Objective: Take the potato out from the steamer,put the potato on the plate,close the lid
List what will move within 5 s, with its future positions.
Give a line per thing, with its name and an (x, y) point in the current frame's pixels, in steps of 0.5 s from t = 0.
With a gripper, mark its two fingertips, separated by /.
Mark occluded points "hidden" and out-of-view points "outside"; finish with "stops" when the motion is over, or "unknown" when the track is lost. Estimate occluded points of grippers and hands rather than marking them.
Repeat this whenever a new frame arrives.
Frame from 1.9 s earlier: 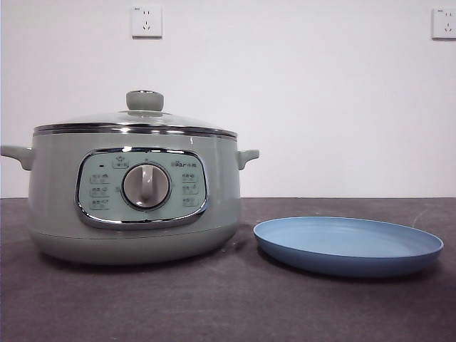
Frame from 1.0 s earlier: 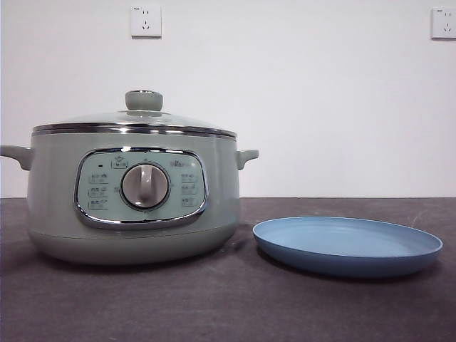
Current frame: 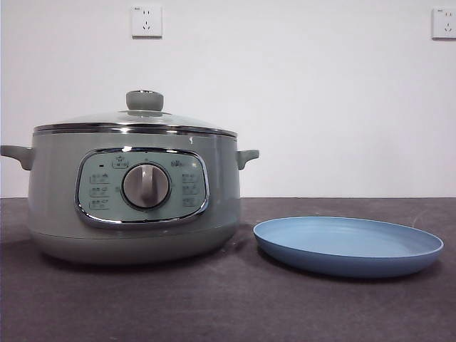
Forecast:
left gripper: outside outside outside outside (125, 106)/(170, 94) (127, 110)/(166, 106) (128, 107)/(164, 105) outside outside outside outside
right gripper: outside outside outside outside outside outside outside outside outside (141, 69)/(196, 91) (115, 169)/(175, 183)

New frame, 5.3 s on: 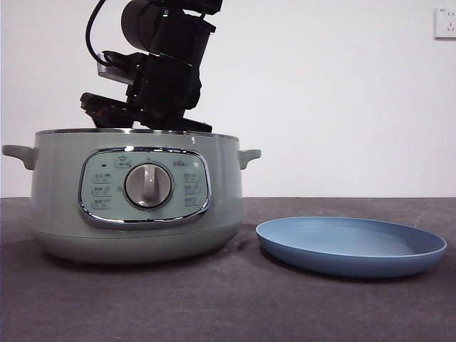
glass lid with grey knob: hidden hidden hidden hidden hidden hidden hidden (154, 17) (149, 60) (140, 102) (139, 112)
orange-brown potato: hidden hidden hidden hidden (320, 187) (333, 231) (333, 230) (337, 230) (336, 230) (331, 230) (331, 230)
left gripper: outside outside outside outside outside outside outside outside outside (134, 80)/(169, 81) (133, 92)/(167, 93)
right gripper: (114, 181)/(165, 192) outside outside outside (294, 187)/(340, 177) (307, 194)/(355, 190) (304, 147)/(358, 152) outside outside outside outside

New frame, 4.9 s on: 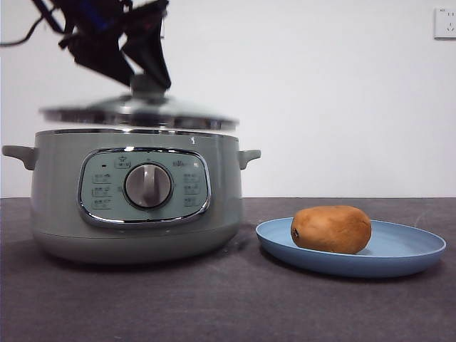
glass lid with grey knob: (140, 110) (135, 119) stops
left gripper: (134, 87)/(168, 88) (130, 104)/(165, 104) (135, 69)/(172, 60) outside outside outside outside outside outside outside outside

